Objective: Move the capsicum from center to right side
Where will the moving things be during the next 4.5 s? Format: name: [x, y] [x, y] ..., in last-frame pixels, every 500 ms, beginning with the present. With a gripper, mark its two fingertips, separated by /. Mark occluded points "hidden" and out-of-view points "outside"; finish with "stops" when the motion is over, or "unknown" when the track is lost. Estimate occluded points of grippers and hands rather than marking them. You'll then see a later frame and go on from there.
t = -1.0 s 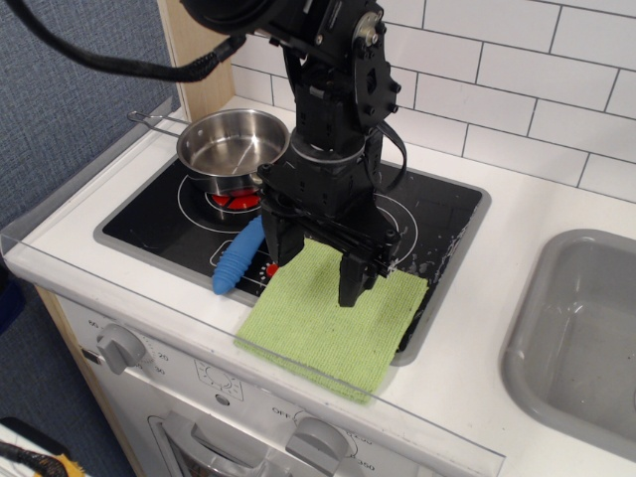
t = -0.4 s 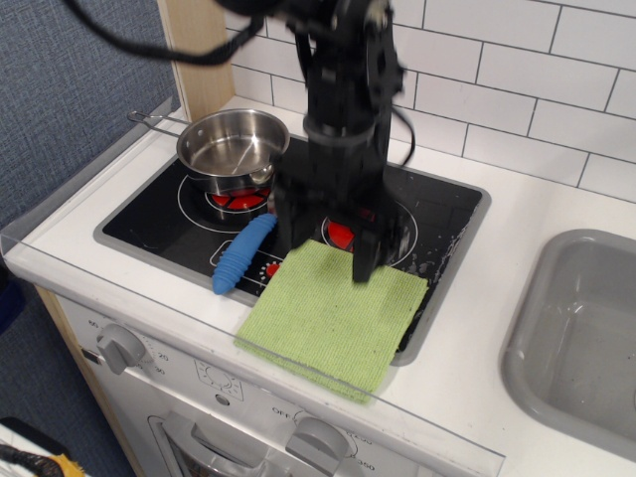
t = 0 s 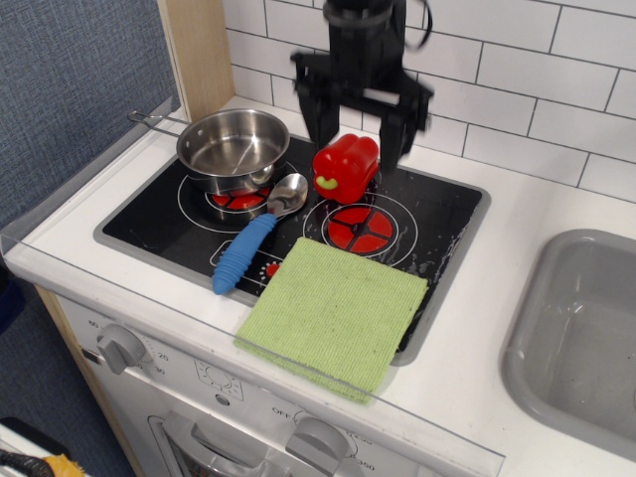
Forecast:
red capsicum: [346, 168] [346, 168] [340, 167] [340, 167] [335, 155] [331, 214] [328, 273] [326, 291] stops
black robot gripper: [323, 145]/[389, 169] [314, 134]/[378, 156] [311, 145]/[372, 166] [316, 159]/[370, 179] [315, 143]/[370, 163] [312, 203]/[368, 228] [308, 263]/[367, 293] [297, 280]/[359, 314] [295, 241]/[363, 275] [277, 227]/[344, 264]

